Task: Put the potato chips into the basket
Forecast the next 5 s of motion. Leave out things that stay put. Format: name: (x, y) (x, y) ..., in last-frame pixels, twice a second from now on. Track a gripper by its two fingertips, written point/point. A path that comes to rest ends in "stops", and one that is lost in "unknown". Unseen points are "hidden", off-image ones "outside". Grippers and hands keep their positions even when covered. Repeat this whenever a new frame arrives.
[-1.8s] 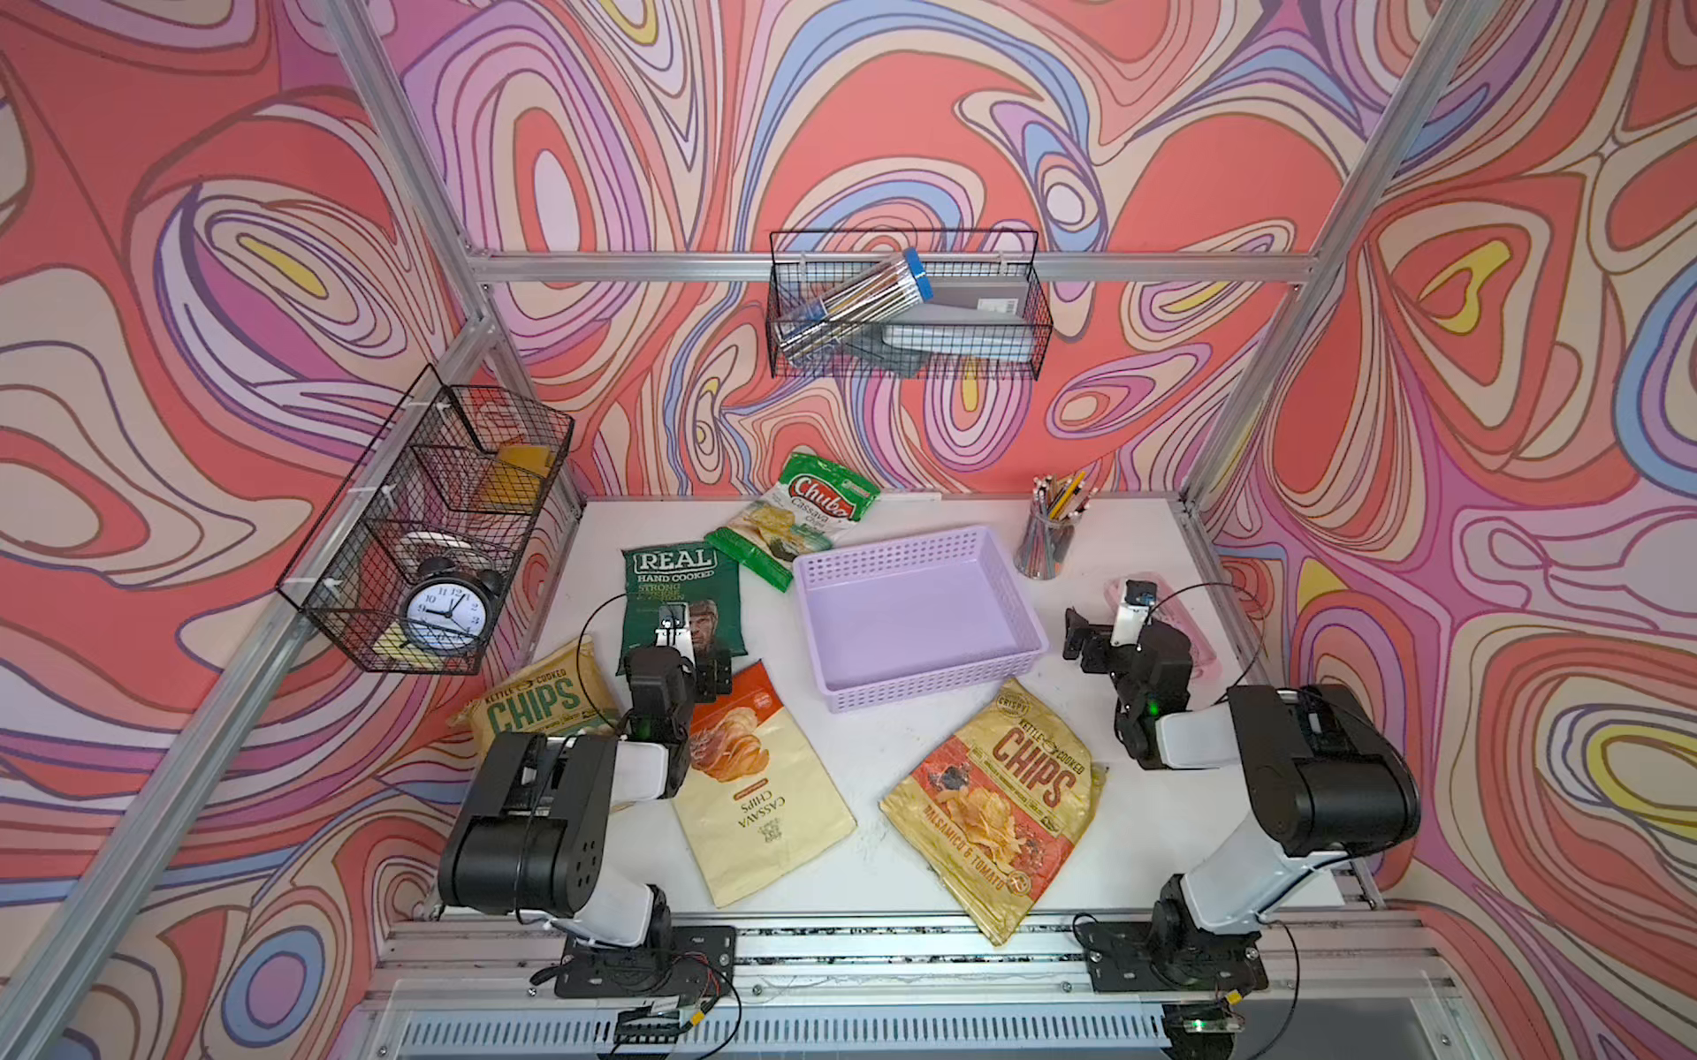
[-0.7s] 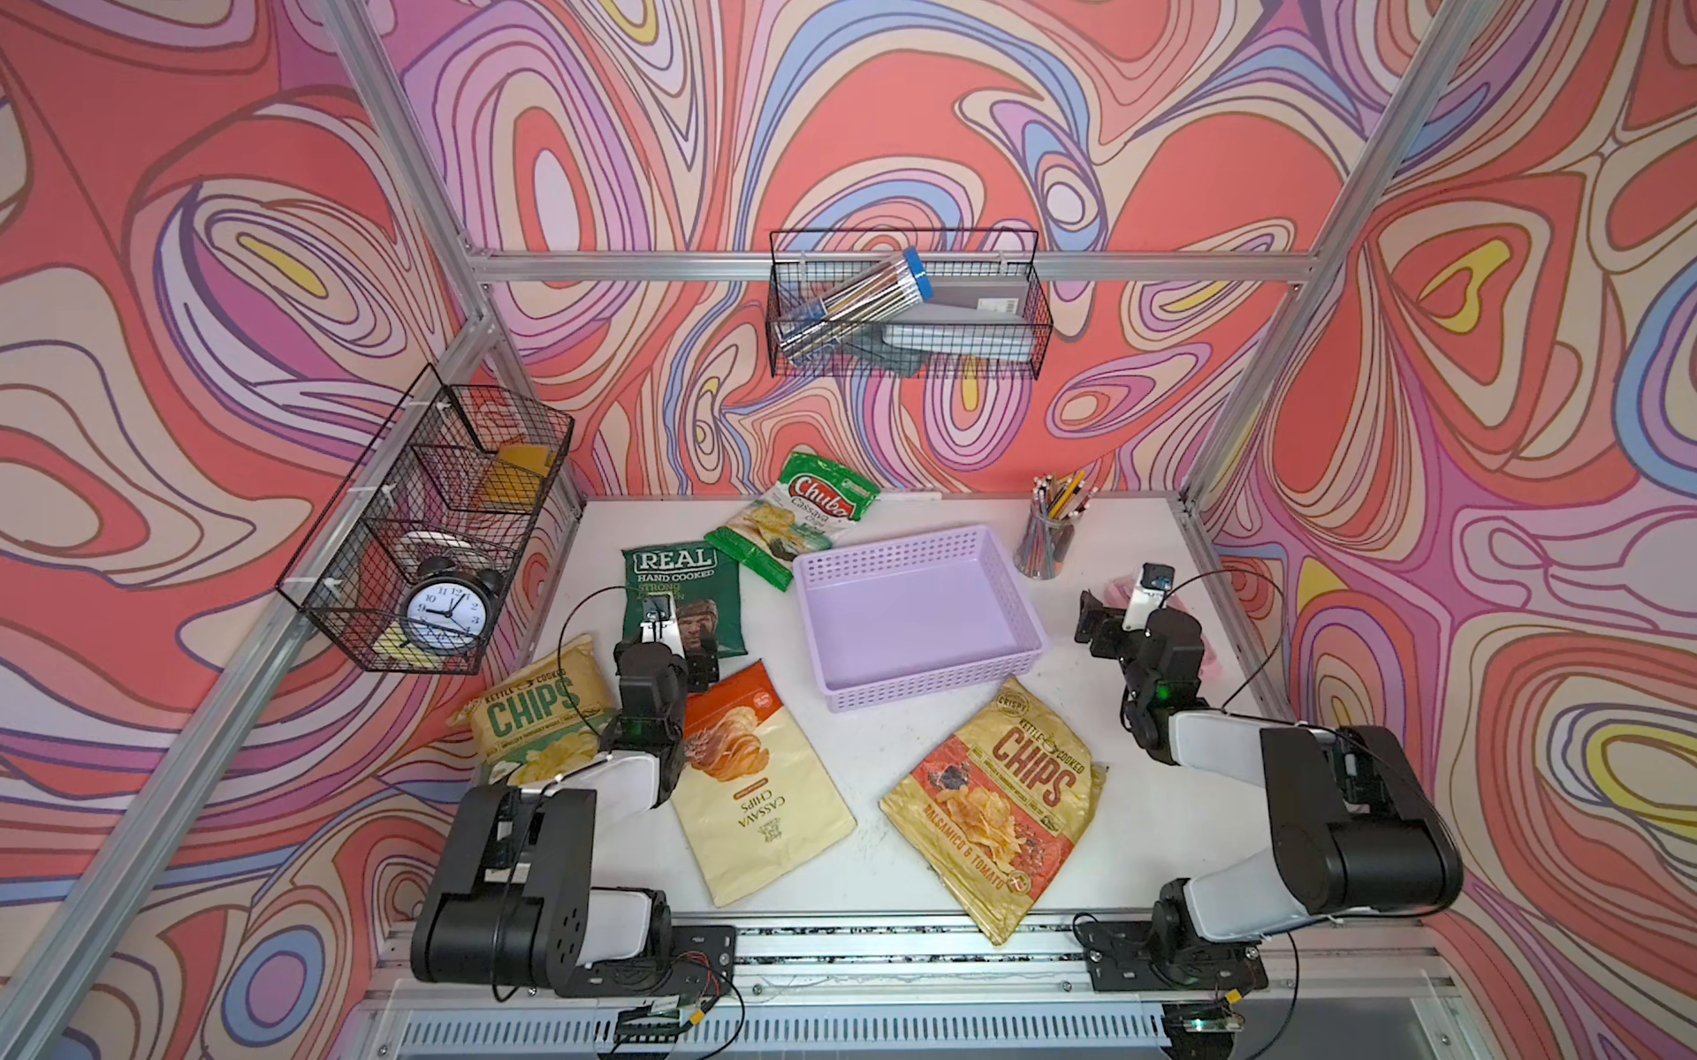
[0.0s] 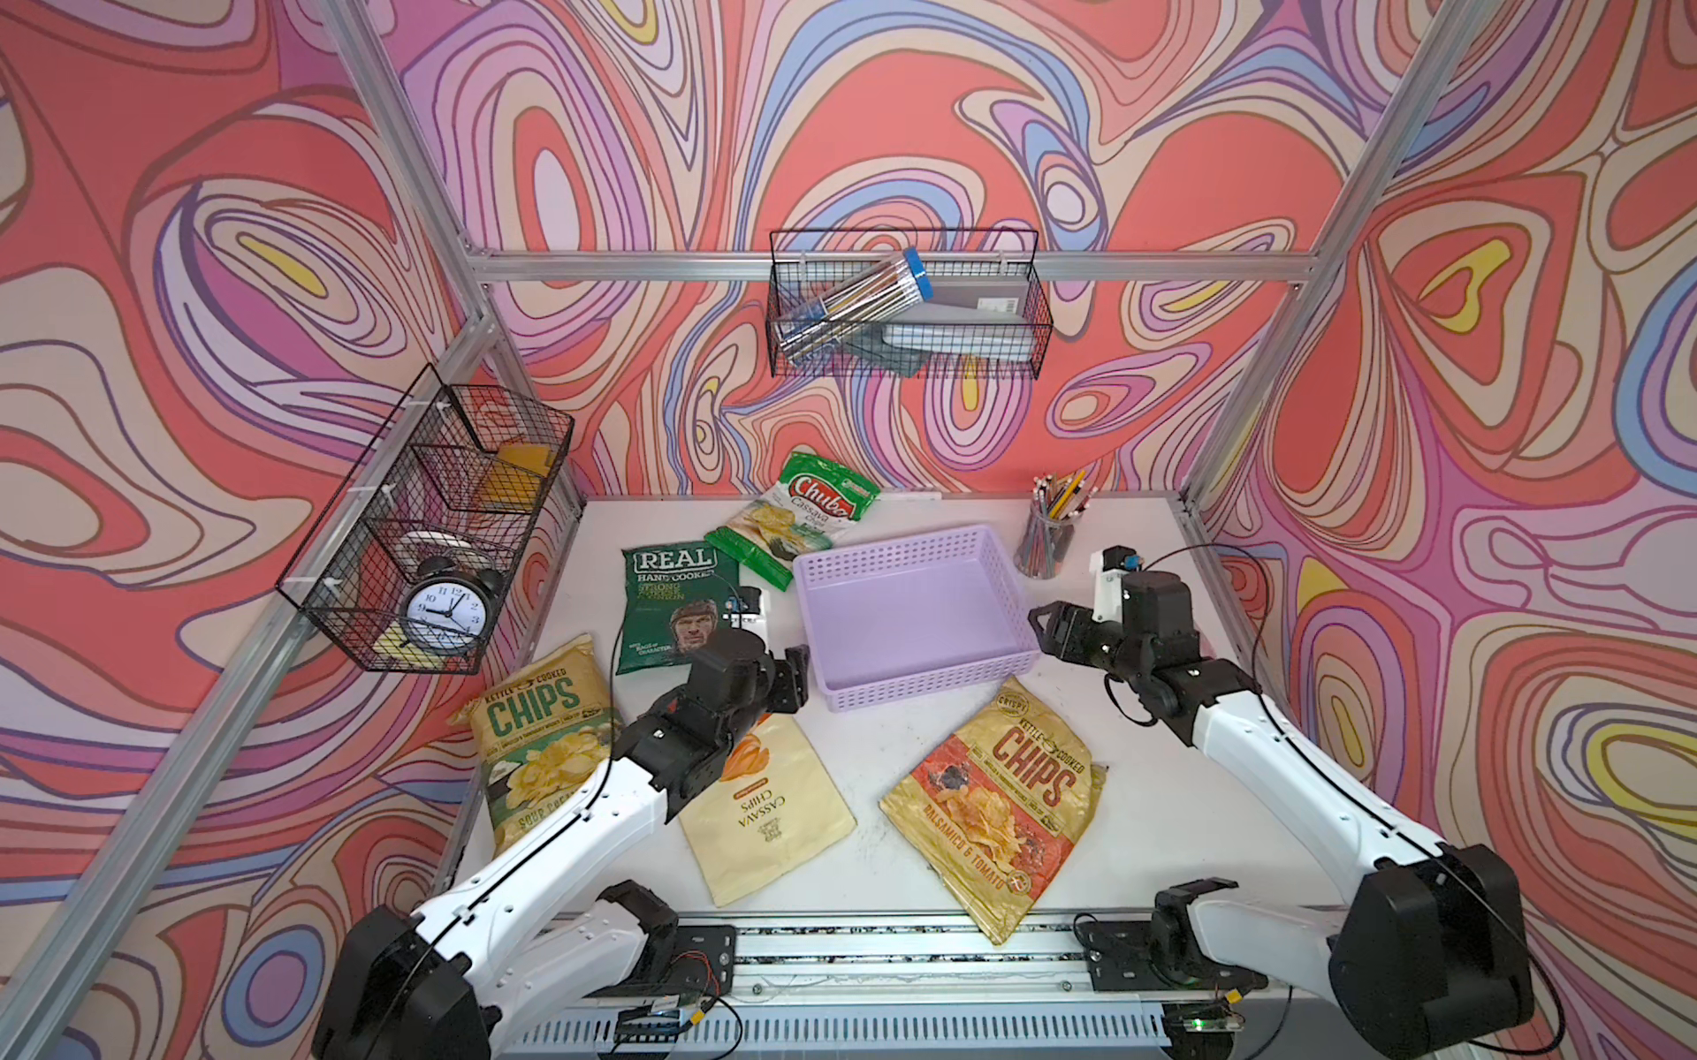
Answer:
gold and red chips bag: (994, 808) (994, 808) (992, 800) (1017, 805) (1031, 781) (994, 705) (935, 619) (898, 578) (880, 584) (885, 626) (888, 633)
robot's left gripper: (765, 650)/(807, 651) (831, 740)/(867, 744) (846, 719)/(884, 728) (837, 682)/(878, 696) (832, 658)/(874, 676) (792, 643)/(838, 662) (768, 640)/(817, 657) (764, 637)/(814, 654) (728, 629)/(781, 642) (696, 625)/(753, 633) (699, 625)/(756, 632)
robot's right gripper: (1034, 616)/(1072, 624) (1035, 707)/(1069, 718) (1041, 719)/(1043, 720) (1063, 714)/(1066, 715) (1058, 690)/(1060, 691) (1022, 621)/(1024, 621) (968, 542)/(969, 543) (943, 483)/(943, 484) (931, 519)/(932, 521) (939, 576)/(941, 580) (951, 569)/(973, 583)

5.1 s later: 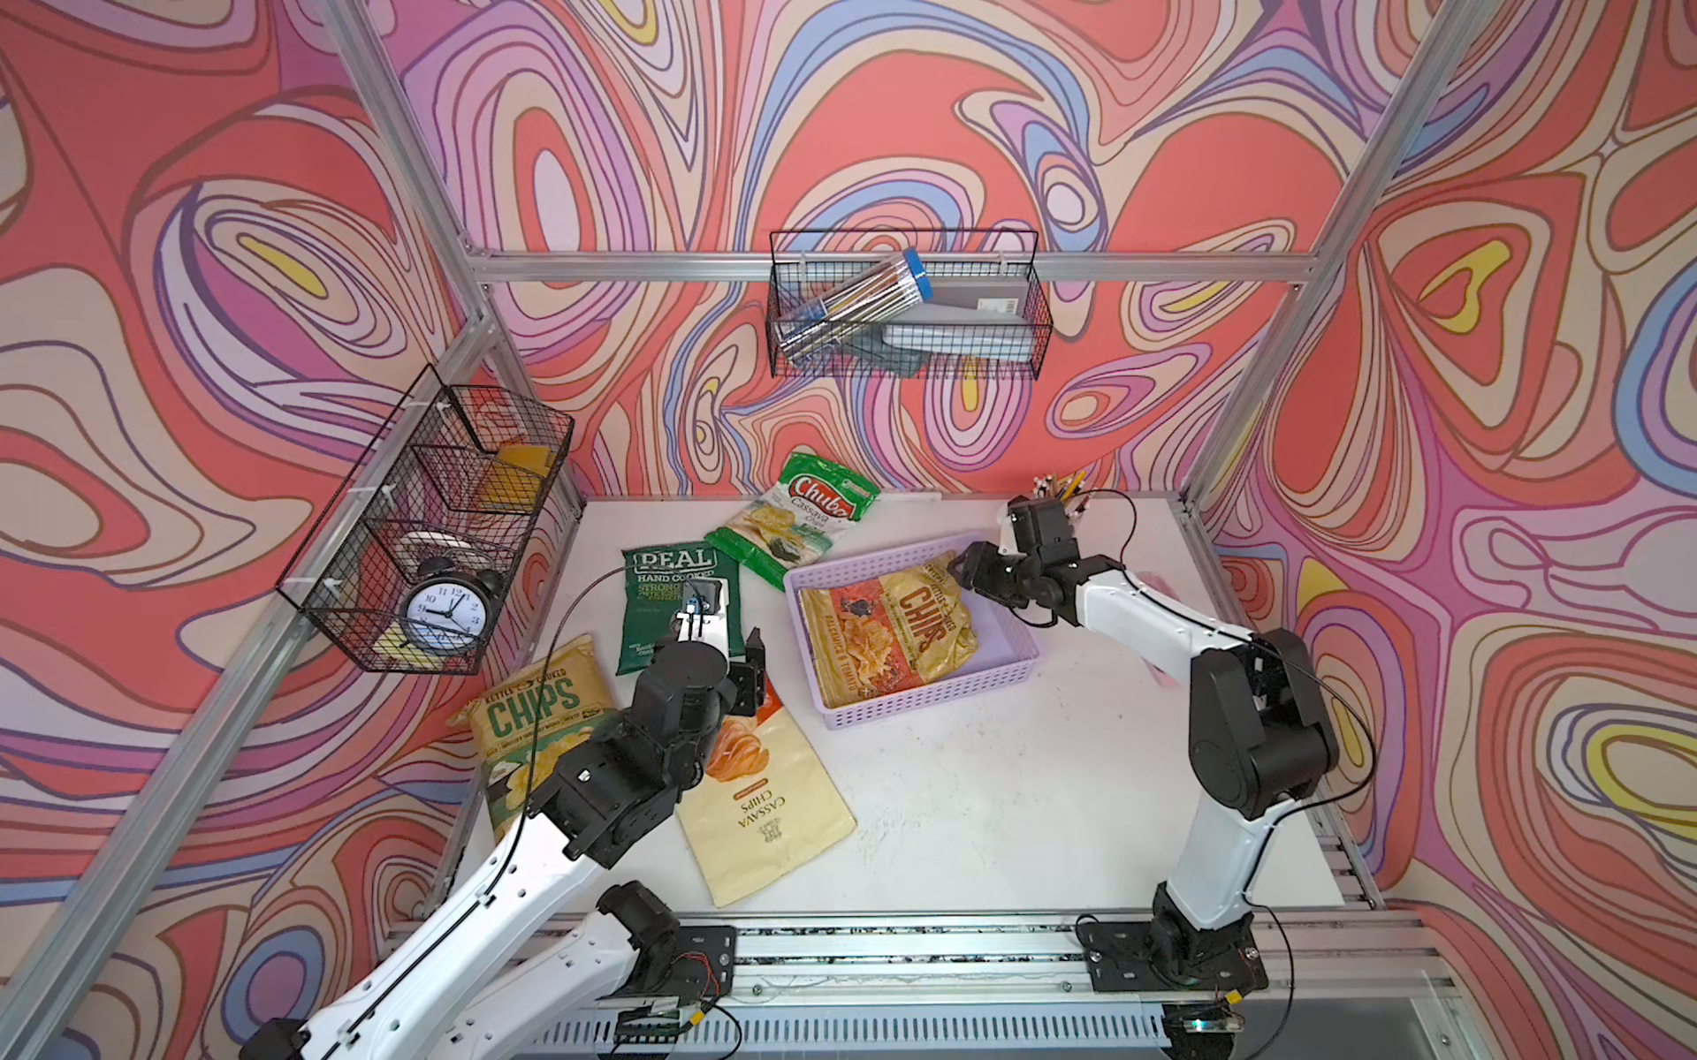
cream and orange cassava chips bag: (750, 782) (750, 782) (750, 782) (752, 782) (760, 777) (764, 773) (766, 767) (768, 764) (737, 744) (744, 708) (794, 651)
robot's left gripper: (702, 627)/(757, 632) (658, 745)/(691, 714) (660, 776)/(692, 746) (659, 789)/(690, 760) (669, 779)/(682, 765) (664, 780)/(681, 761) (676, 783)/(692, 757) (689, 768)/(690, 766) (676, 712)/(677, 710) (696, 629)/(698, 628) (792, 552)/(794, 552)
robot's right gripper: (951, 568)/(976, 579) (932, 574)/(960, 578) (930, 581)/(956, 584) (925, 584)/(952, 587) (925, 584)/(951, 587) (922, 590)/(947, 593) (902, 607)/(926, 608) (903, 608)/(928, 608) (905, 605)/(931, 604) (926, 581)/(952, 579) (953, 577)/(982, 572)

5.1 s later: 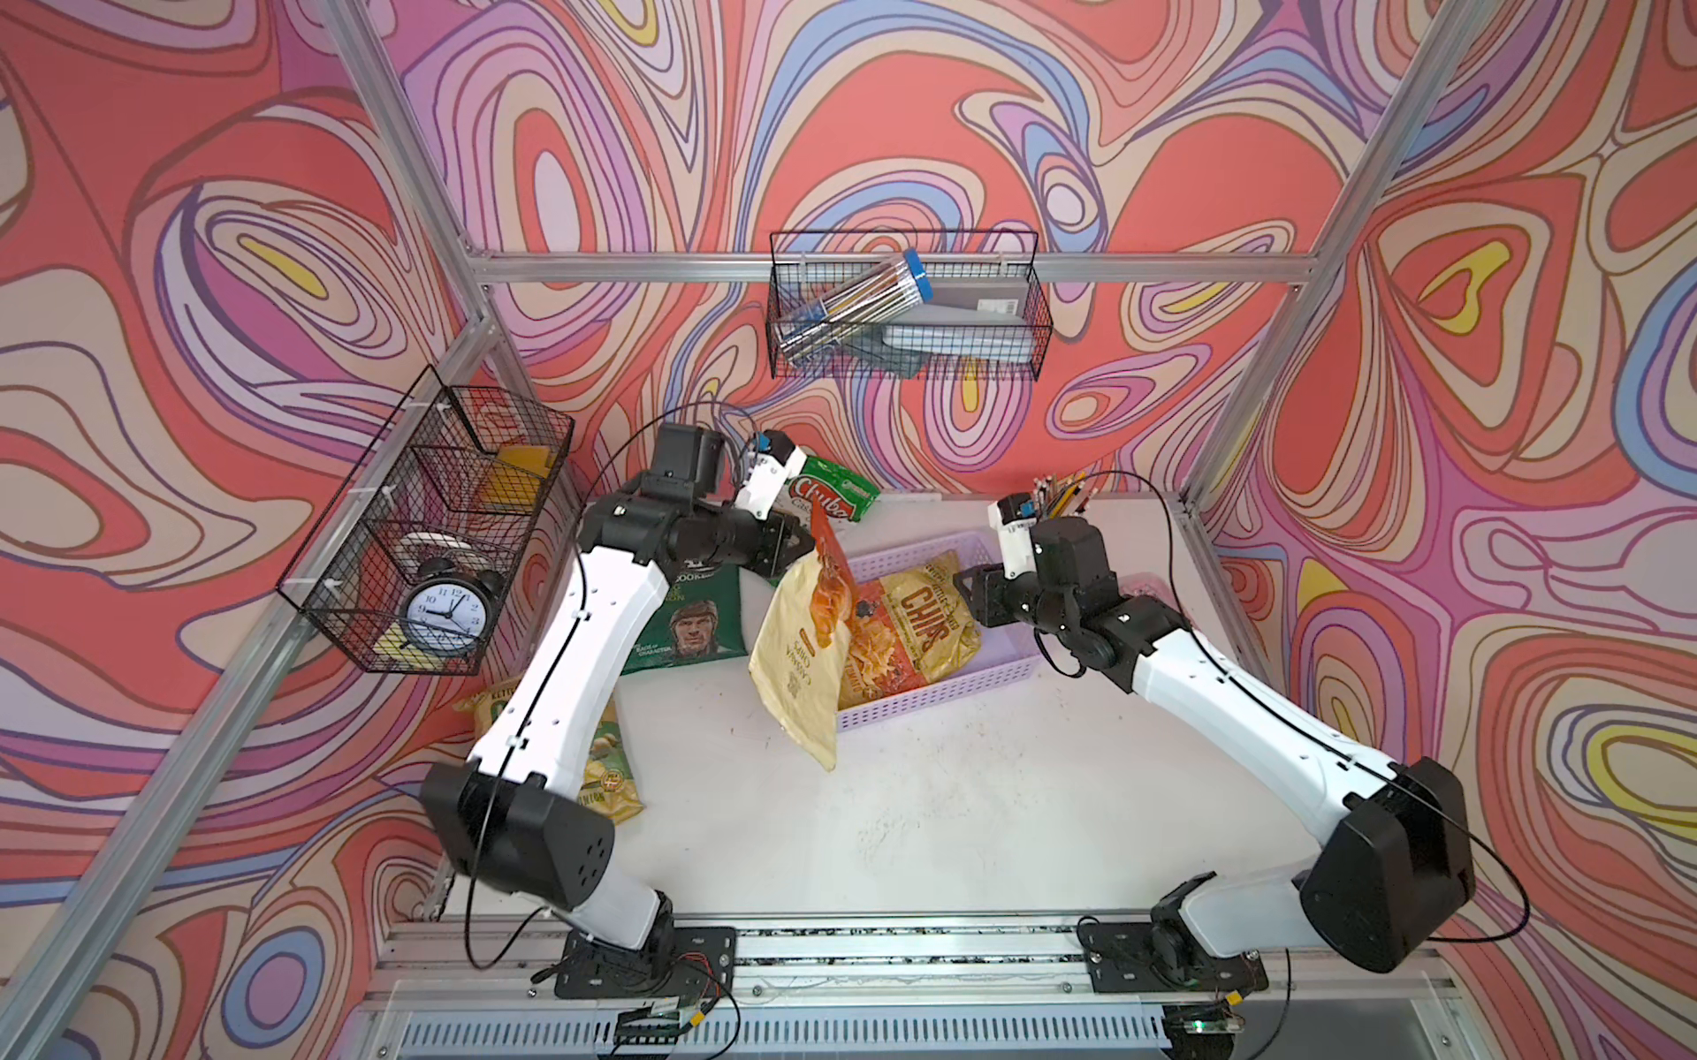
cream and orange cassava chips bag: (806, 639) (883, 615) (881, 612) (891, 620) (891, 619) (892, 614) stops
robot's left gripper: (811, 544)/(814, 544) (915, 542)/(916, 544) (928, 549)/(928, 550) (946, 532)/(946, 533) (885, 503)/(900, 510) (715, 579)/(756, 580) (570, 764)/(634, 716) (537, 902)/(558, 815) (572, 887)/(585, 811) (586, 859)/(602, 788) (583, 835)/(601, 767)
robot's right gripper: (957, 578)/(986, 573) (979, 577)/(1008, 572) (998, 576)/(1027, 571) (1002, 576)/(1030, 572) (949, 593)/(975, 588) (931, 606)/(958, 601) (930, 584)/(958, 580) (896, 574)/(924, 569) (895, 580)/(922, 575) (893, 582)/(919, 578) (885, 588)/(910, 583)

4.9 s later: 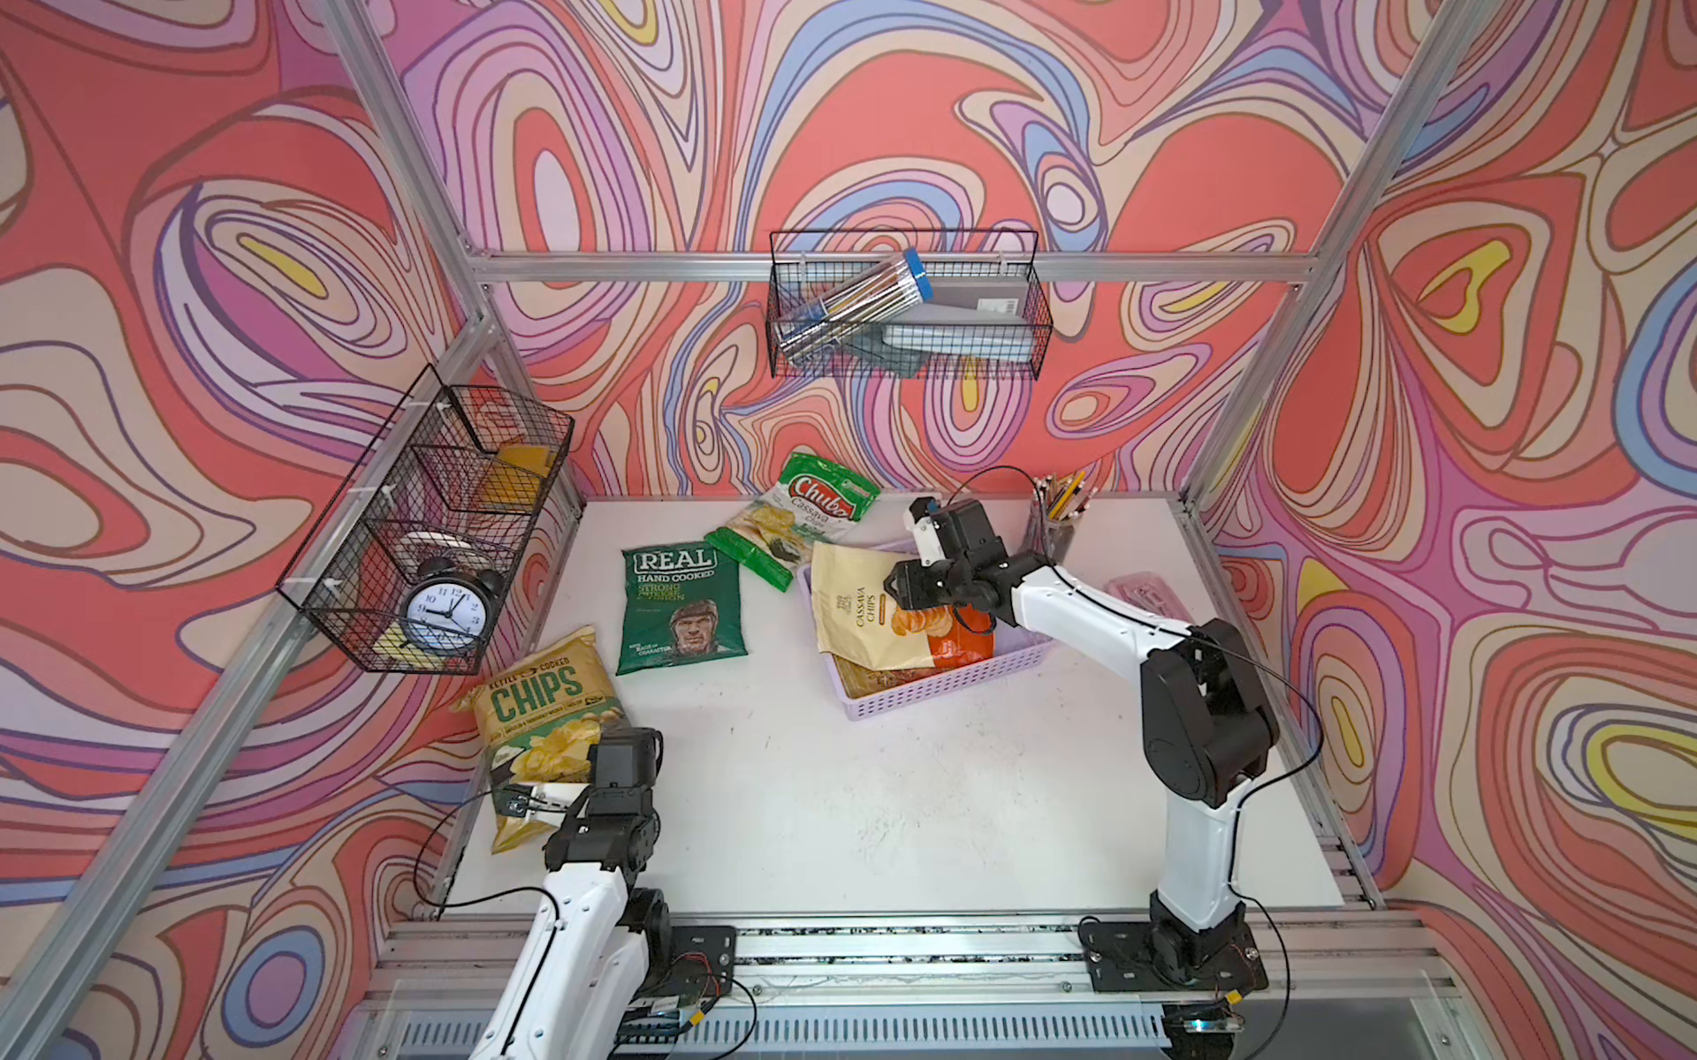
yellow and green chips bag: (557, 737) (554, 731) (556, 720) (570, 710) (632, 697) (660, 670) (776, 587) (878, 560) (924, 568) stops
dark green REAL chips bag: (682, 607) (682, 607) (682, 607) (684, 607) (710, 609) stops
robot's left gripper: (583, 828)/(600, 760) (581, 825)/(597, 761) (591, 778)/(596, 751) (601, 757)/(601, 754) (666, 763)/(668, 760) (674, 712)/(675, 710) (741, 584)/(743, 584) (872, 595)/(874, 595) (911, 592)/(912, 592) (910, 545)/(911, 546) (893, 577)/(894, 578)
robot's right gripper: (887, 585)/(913, 581) (885, 589)/(910, 584) (885, 589)/(910, 584) (884, 589)/(909, 585) (883, 589)/(908, 585) (886, 589)/(911, 584) (917, 565)/(945, 559) (967, 556)/(997, 551) (1006, 559)/(1038, 556) stops

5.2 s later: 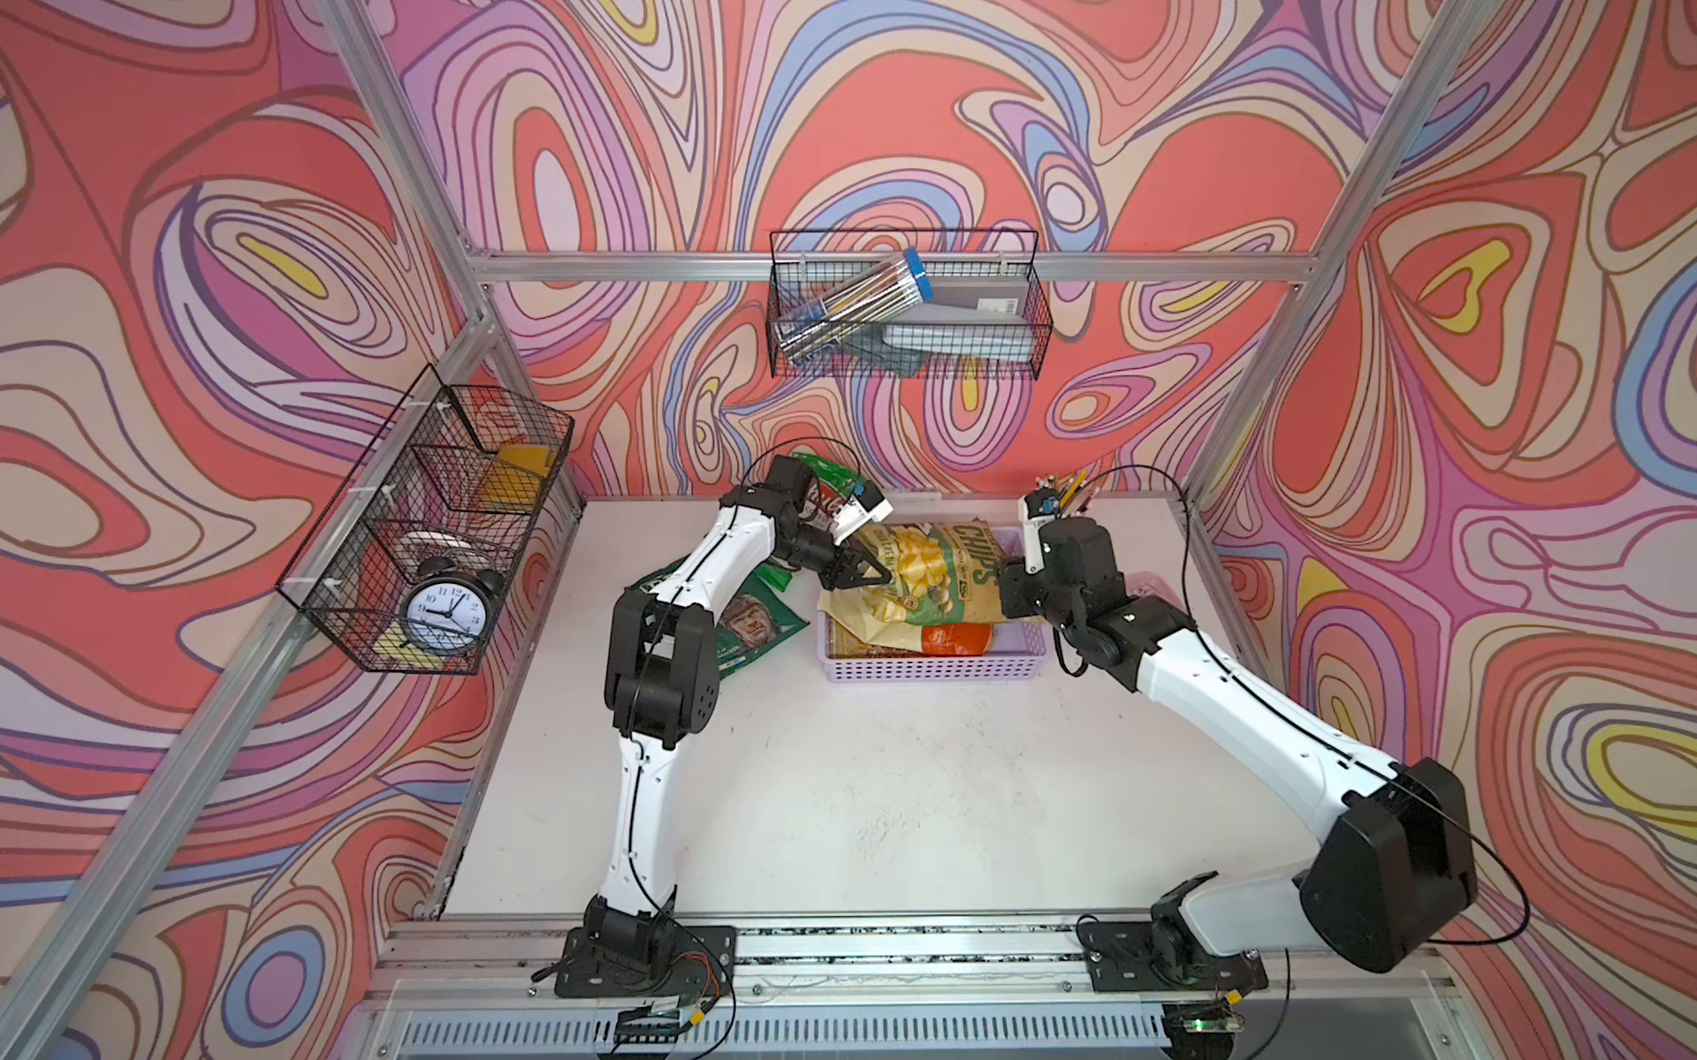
dark green REAL chips bag: (716, 609) (716, 609) (716, 609) (716, 609) (715, 610) (705, 620) (790, 586) (880, 556) (939, 543) (938, 554) (932, 582)
robot's left gripper: (889, 578)/(890, 579) (858, 574)/(882, 597) (749, 555)/(805, 556) (655, 642)/(695, 612) (676, 633)/(677, 632) (683, 579)/(685, 578) (774, 557)/(776, 558) (863, 532)/(864, 534) (920, 515)/(921, 517) (915, 508)/(915, 510) (920, 527)/(924, 537)
robot's right gripper: (999, 566)/(1029, 562) (998, 567)/(1029, 563) (971, 566)/(1000, 562) (956, 571)/(983, 568) (957, 576)/(984, 572) (962, 576)/(990, 572) (973, 576)/(1002, 572) (992, 580)/(1022, 576) (1041, 570)/(1072, 569) (1041, 571)/(1073, 571) (986, 584)/(1017, 582)

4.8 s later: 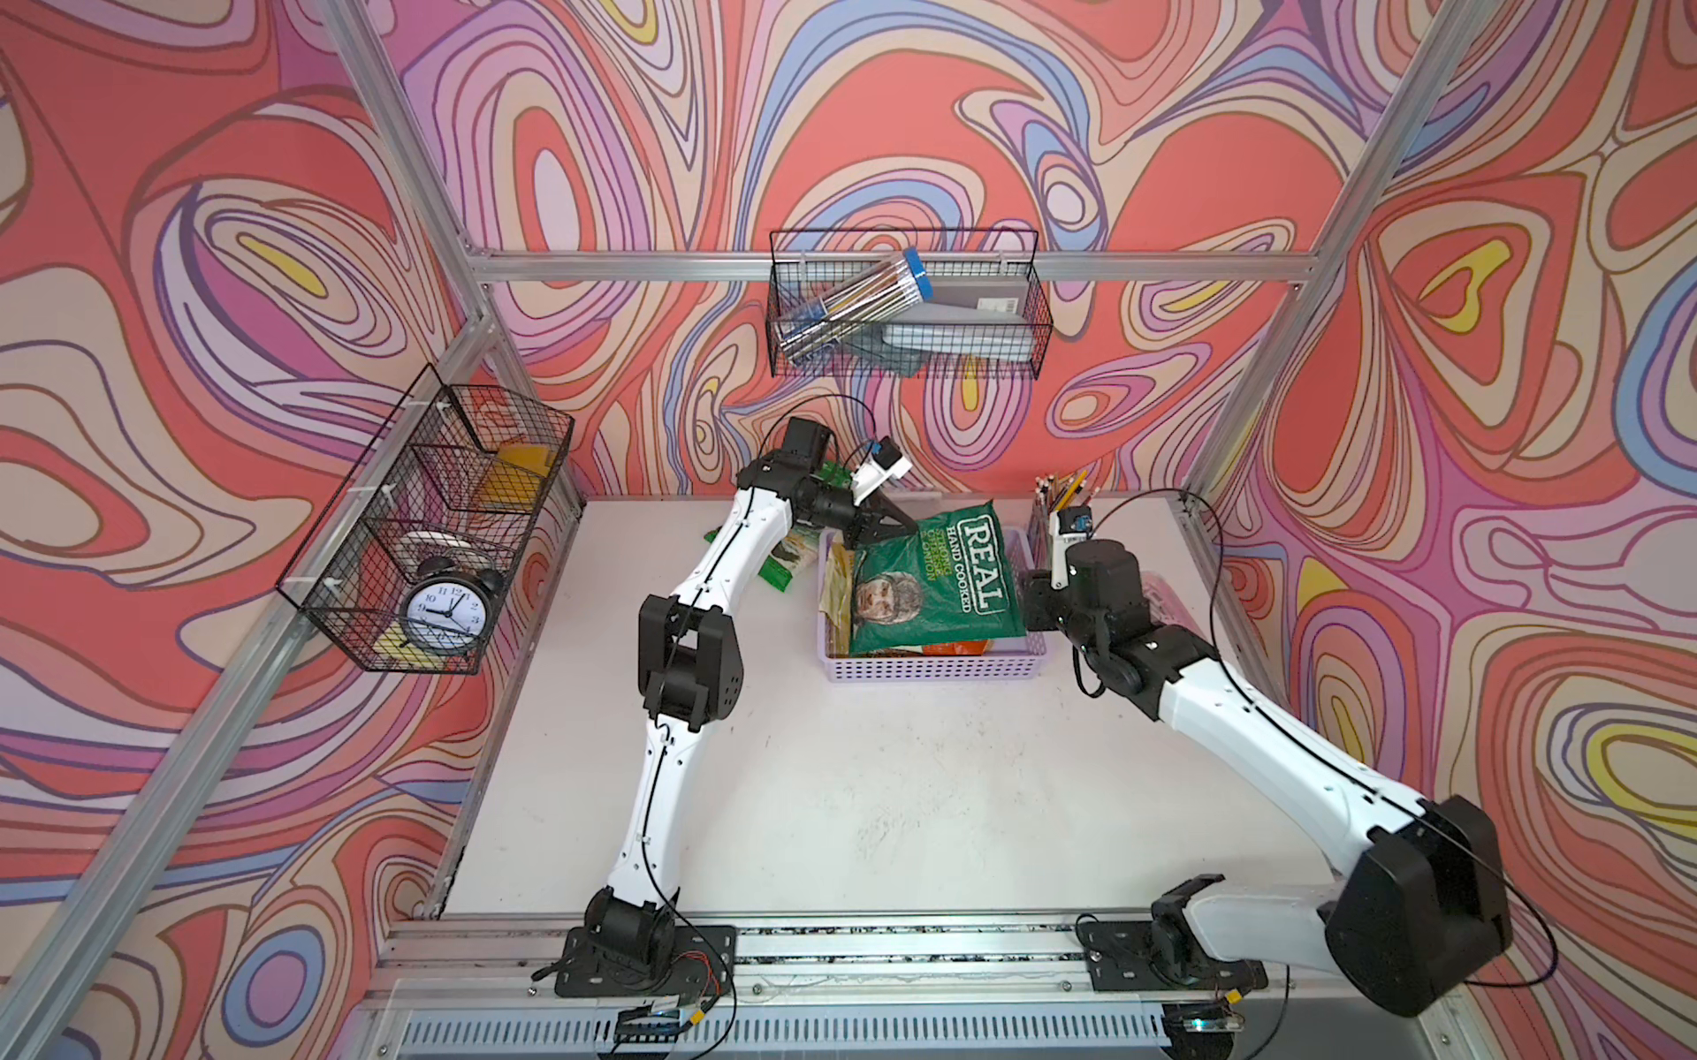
bright green Chuba chips bag: (793, 517) (793, 517) (793, 517) (793, 517) (793, 517) (797, 519) (807, 509) (821, 482) (877, 483) (913, 483) (922, 463)
robot's left gripper: (917, 528)/(918, 529) (907, 532)/(926, 560) (836, 457)/(879, 482) (739, 548)/(779, 537) (711, 574)/(734, 549) (744, 551)/(744, 550) (745, 530)/(746, 529) (806, 474)/(808, 474) (874, 458)/(876, 459) (922, 462)/(924, 463) (919, 429)/(920, 431)
robot's right gripper: (1023, 577)/(1054, 576) (945, 578)/(978, 576) (957, 568)/(1003, 565) (960, 551)/(1008, 549) (955, 560)/(1002, 557) (953, 567)/(999, 564) (926, 555)/(968, 551) (949, 563)/(993, 559) (979, 543)/(1027, 539) (1039, 530)/(1090, 531) (1040, 532)/(1092, 532)

